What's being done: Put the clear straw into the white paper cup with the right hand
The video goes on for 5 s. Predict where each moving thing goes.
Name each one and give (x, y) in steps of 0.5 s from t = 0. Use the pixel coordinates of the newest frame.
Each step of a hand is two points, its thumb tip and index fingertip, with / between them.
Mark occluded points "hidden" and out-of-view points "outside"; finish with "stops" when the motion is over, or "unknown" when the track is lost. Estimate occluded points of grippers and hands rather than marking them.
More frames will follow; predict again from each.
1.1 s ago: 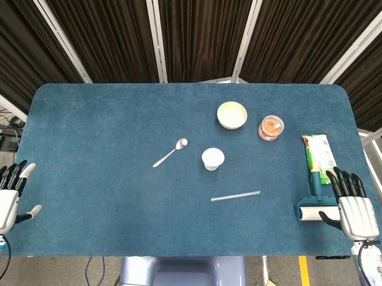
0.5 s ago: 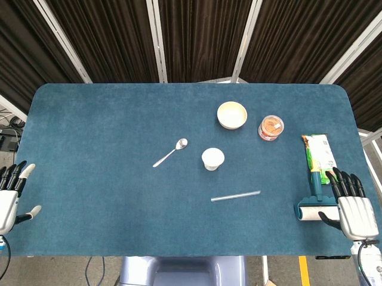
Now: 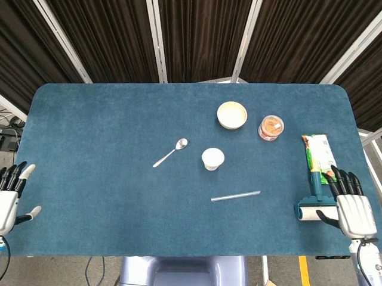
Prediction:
clear straw: (236, 196) (236, 196) (236, 196) (236, 196) (236, 196) (235, 196) (230, 182) (225, 150) (221, 133) (217, 139) (218, 143)
right robot hand: (316, 210)/(323, 173) (282, 206)/(281, 186) (250, 203)/(247, 186) (243, 198)/(241, 184) (239, 198)/(237, 187) (239, 198)/(236, 189) (232, 185)/(231, 177) (225, 156)/(226, 149) (220, 140)/(222, 134) (215, 144)/(218, 138) (214, 147)/(220, 140)

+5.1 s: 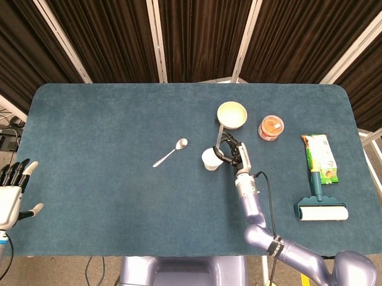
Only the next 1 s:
clear straw: (218, 144) (222, 153) (225, 155)
right robot hand: (214, 147)/(220, 141) (211, 152)/(215, 142) (232, 148)/(238, 127)

